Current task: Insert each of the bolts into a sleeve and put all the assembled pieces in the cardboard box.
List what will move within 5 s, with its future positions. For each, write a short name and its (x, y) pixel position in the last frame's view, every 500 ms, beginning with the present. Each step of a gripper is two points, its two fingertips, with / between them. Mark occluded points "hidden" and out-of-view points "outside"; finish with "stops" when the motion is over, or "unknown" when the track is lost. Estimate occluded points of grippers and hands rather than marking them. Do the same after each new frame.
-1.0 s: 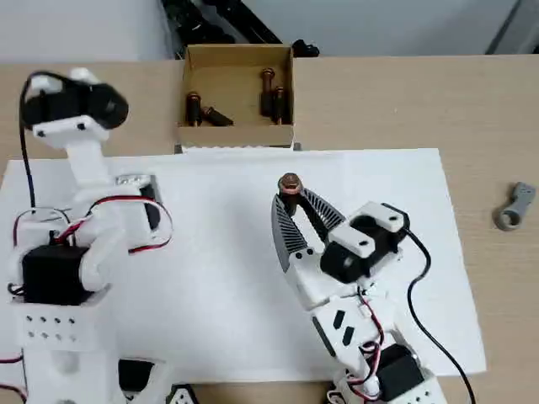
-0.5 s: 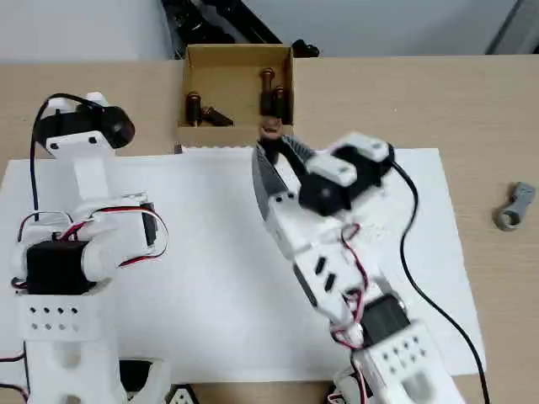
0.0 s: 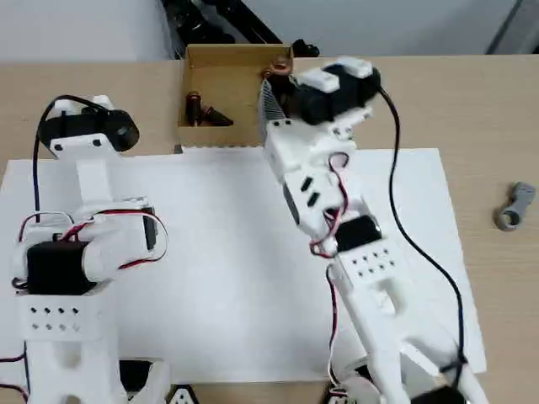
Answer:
copper bolt in black sleeve: (280, 77) (260, 71) hidden hidden hidden hidden (251, 106) stops
left gripper: (118, 228)/(130, 227) (118, 237)/(130, 237) (125, 239)/(135, 239) (129, 241)/(139, 240) (129, 241)/(139, 240) (131, 242)/(141, 241) (134, 245)/(144, 245) (134, 245)/(144, 245) (138, 246)/(148, 246) (147, 247)/(156, 248) (158, 250)/(166, 252)
right gripper: (265, 81)/(290, 77) (248, 66)/(270, 65) (242, 79)/(264, 76) (240, 85)/(262, 82) (242, 80)/(267, 77) (246, 75)/(274, 73) (266, 88)/(293, 87) (301, 138)/(328, 136) (327, 195)/(350, 192) (338, 237)/(355, 233) (330, 252)/(342, 248)

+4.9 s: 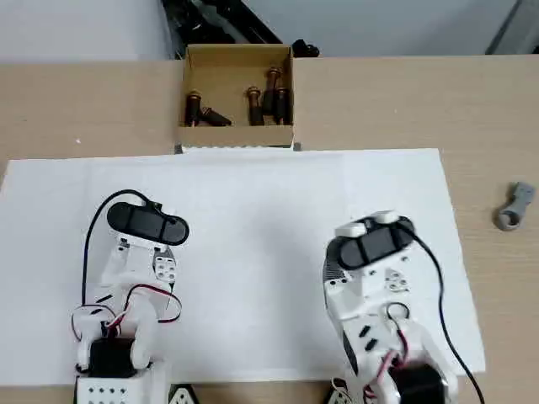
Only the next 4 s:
left gripper: (157, 249)/(166, 251) (160, 255)/(169, 257) (162, 260)/(170, 262) stops
right gripper: (331, 245)/(344, 241) (328, 273)/(339, 270) (329, 285)/(339, 282) stops

